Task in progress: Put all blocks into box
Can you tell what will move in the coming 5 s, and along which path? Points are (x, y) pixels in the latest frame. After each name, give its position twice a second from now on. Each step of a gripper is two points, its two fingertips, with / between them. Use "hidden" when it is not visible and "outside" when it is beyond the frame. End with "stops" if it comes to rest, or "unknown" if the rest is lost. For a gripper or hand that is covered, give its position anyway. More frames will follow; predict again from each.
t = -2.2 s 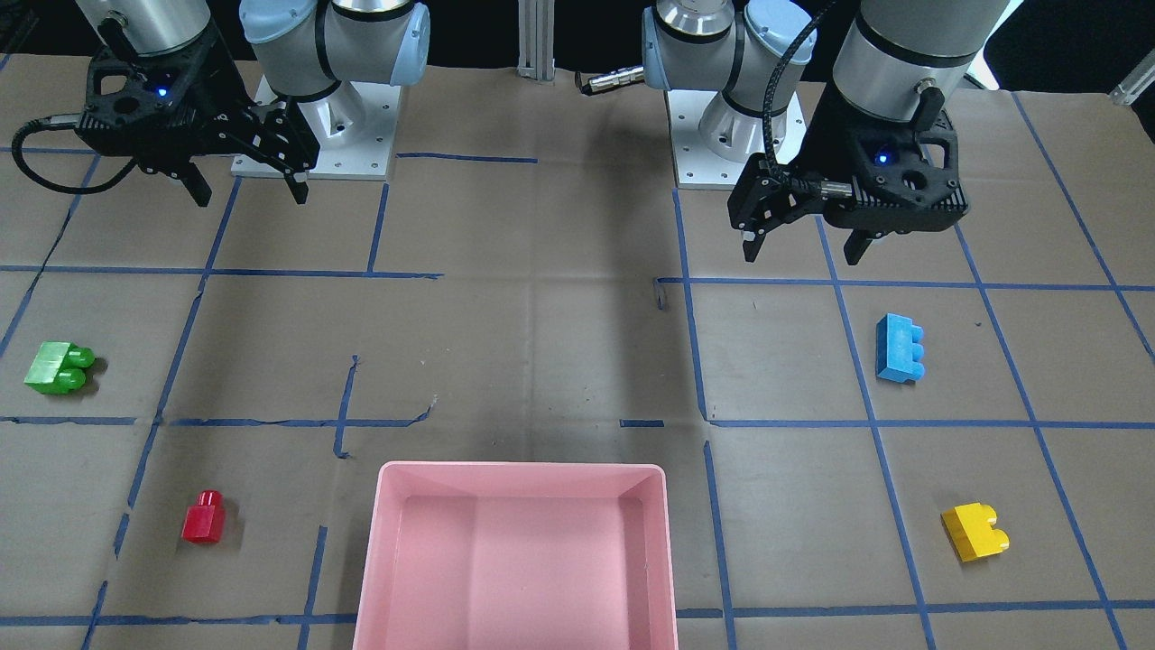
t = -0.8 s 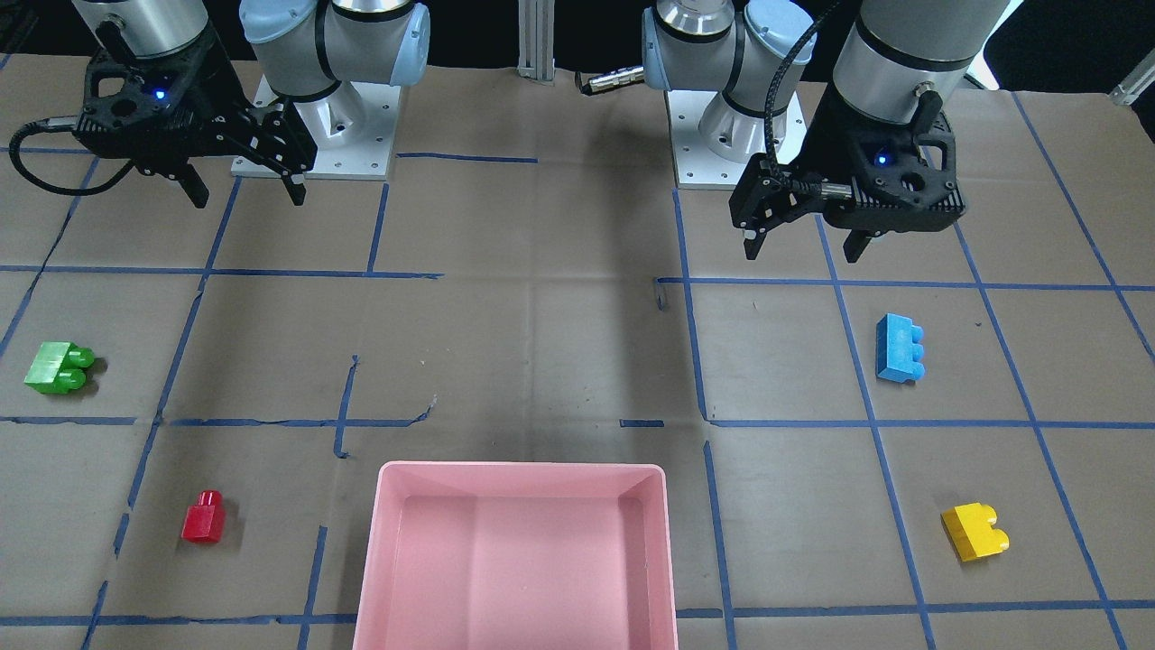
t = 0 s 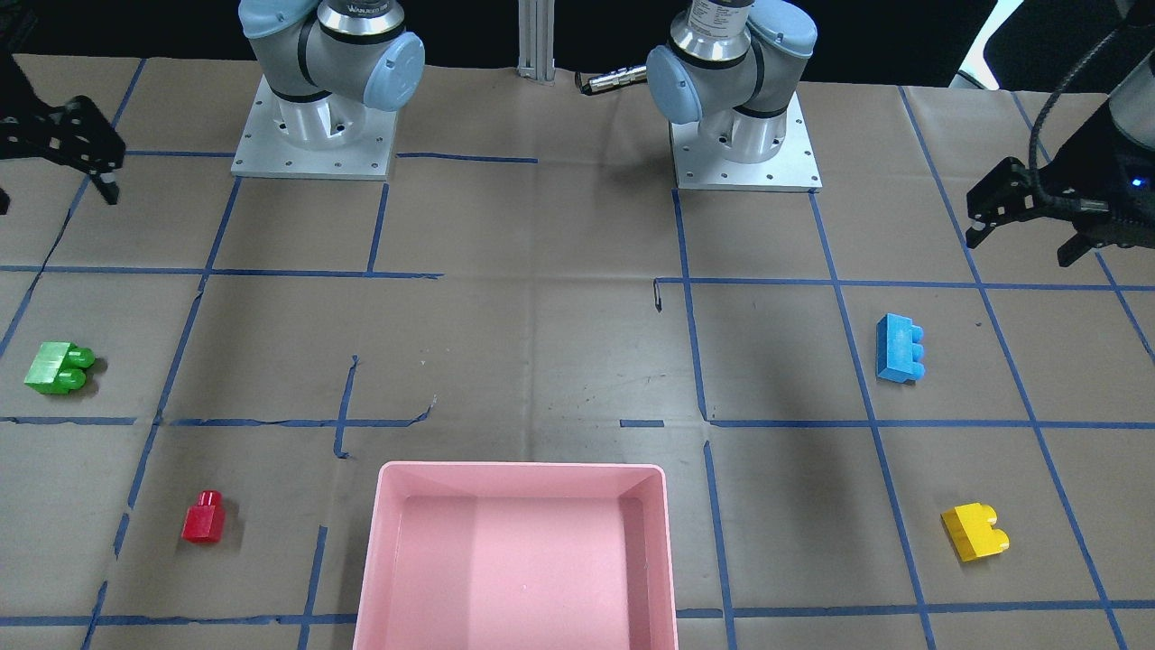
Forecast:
blue block: (901, 348) (901, 348) (901, 348) (901, 348) (901, 348) (901, 348) (901, 348) (901, 348) (901, 349) (904, 350) (956, 343)
robot's left gripper: (1051, 260)/(967, 243) (1071, 261)/(995, 242) (1018, 308)/(950, 291) (977, 349)/(914, 330) (948, 366)/(889, 347) (936, 373)/(878, 355) (925, 377)/(868, 356) (923, 370)/(867, 351) (911, 367)/(872, 353) (921, 366)/(883, 355) (989, 358)/(944, 348)
robot's right gripper: (111, 202)/(11, 211) outside (13, 300)/outside (42, 350)/outside (63, 370)/outside (78, 375)/(12, 375) (82, 370)/(17, 370) (85, 369)/(23, 368) (88, 366)/(31, 365) (69, 363)/(26, 361) outside

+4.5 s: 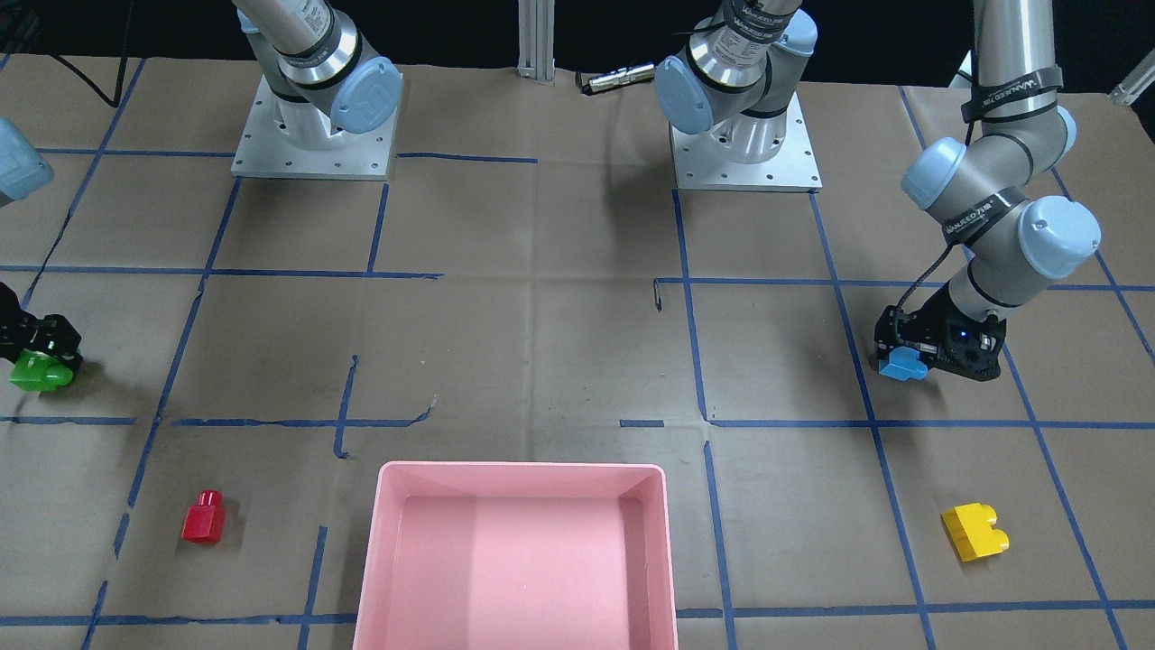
green block: (41, 367) hidden hidden hidden (464, 552) (486, 571) (507, 589) stops
blue block: (904, 350) (956, 343) (1007, 336) (850, 413) (693, 491) (625, 515) (607, 518) (598, 534) (588, 551) stops
robot's left gripper: (921, 366)/(883, 355) (989, 358)/(944, 348) (1025, 365)/(970, 359) (897, 471)/(835, 469) (704, 523)/(643, 524) (655, 532)/(600, 533) (652, 527)/(585, 531) (723, 533)/(634, 543) (934, 551)/(842, 548) (1079, 536)/(994, 527) (1088, 529)/(1012, 526)
robot's right gripper: (69, 363)/(26, 361) outside outside (220, 445)/(164, 465) (454, 517)/(408, 547) (505, 513)/(444, 555) (410, 510)/(338, 550) (262, 479)/(183, 507) (216, 500)/(134, 510) (232, 508)/(159, 509) (237, 512)/(181, 512)

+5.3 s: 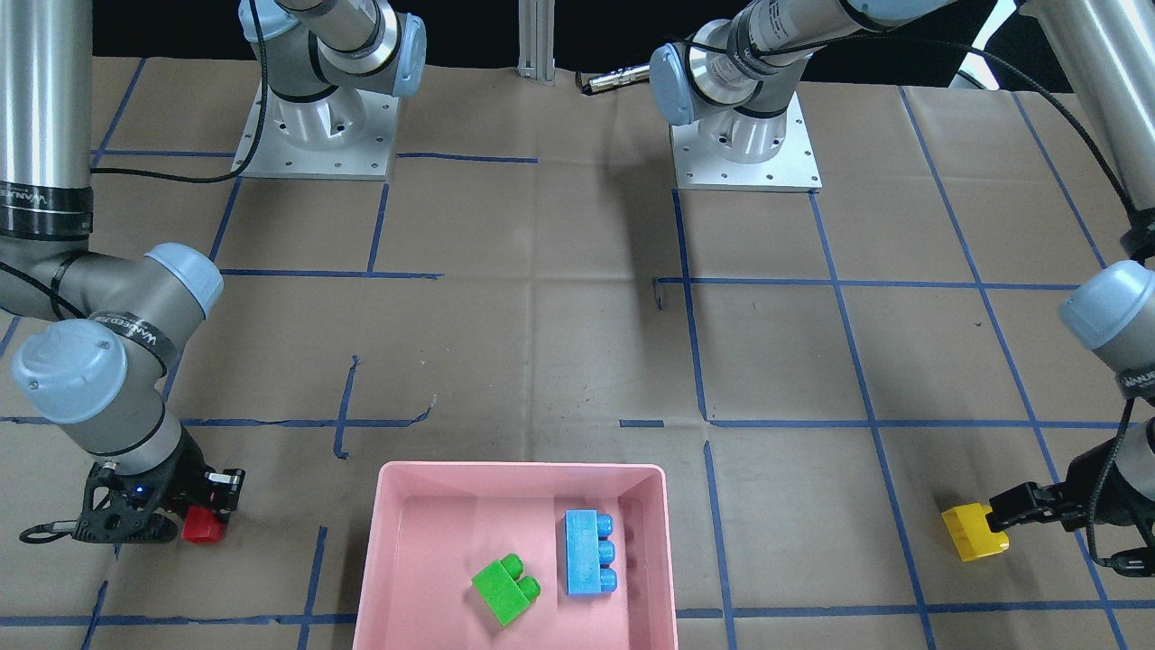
red block: (204, 518) (264, 508) (323, 498) (383, 506) (444, 550) (457, 544) (446, 513) stops
yellow block: (975, 531) (975, 531) (975, 531) (975, 531) (975, 531) (994, 528) (1023, 524) (981, 503) (865, 520) (711, 555) (607, 577)
robot's left gripper: (1061, 524)/(993, 524) (1038, 526)/(975, 529) (1027, 522)/(967, 529) (1011, 520)/(952, 527) (1001, 524)/(951, 530) (1004, 524)/(964, 528) (1042, 515)/(997, 518) (1039, 494)/(982, 488) (856, 495)/(794, 487) (688, 533)/(629, 528) (634, 568)/(580, 562)
robot's right gripper: (228, 514)/(188, 513) (188, 509)/(158, 509) (259, 484)/(229, 485) (438, 501)/(411, 508) (487, 526)/(441, 542) (493, 524)/(418, 550) (459, 500)/(378, 522) (338, 386)/(248, 398) (297, 228)/(199, 230) (358, 164)/(267, 158) (367, 164)/(278, 158)

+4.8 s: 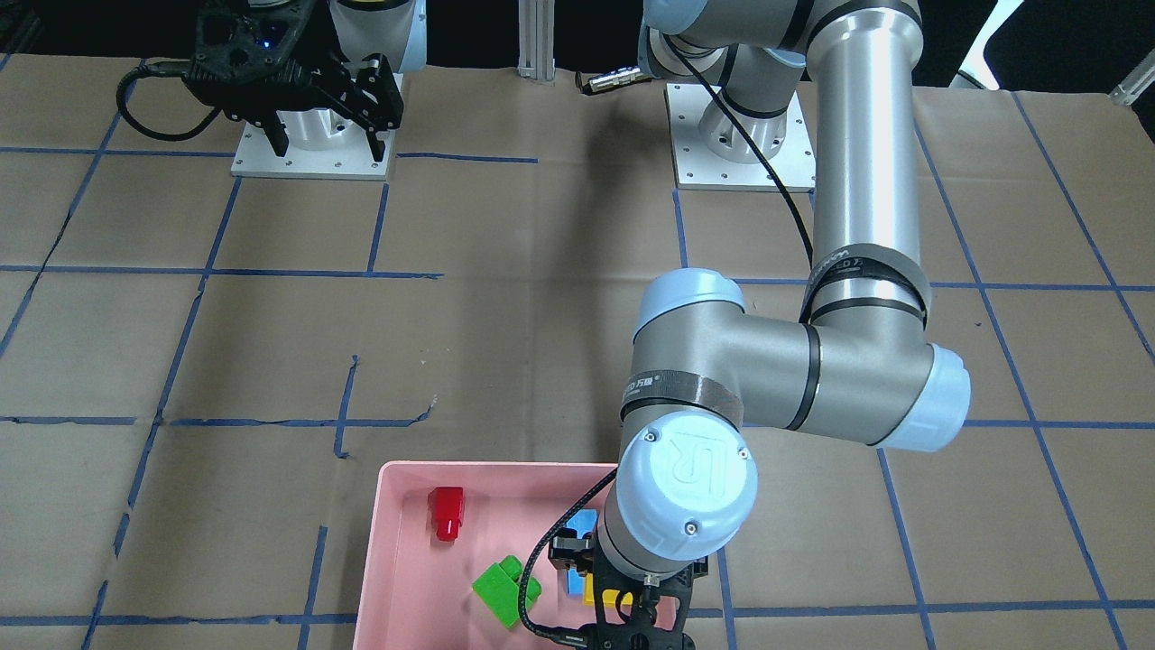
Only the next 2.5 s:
robot's left gripper: (643, 567)/(589, 562) (643, 564)/(567, 555) (696, 483)/(604, 470) (791, 317)/(698, 301) (811, 257)/(720, 241) (827, 251)/(736, 235)
robot's right gripper: (375, 160)/(287, 155) (343, 172)/(254, 165) (330, 177)/(242, 168) stops

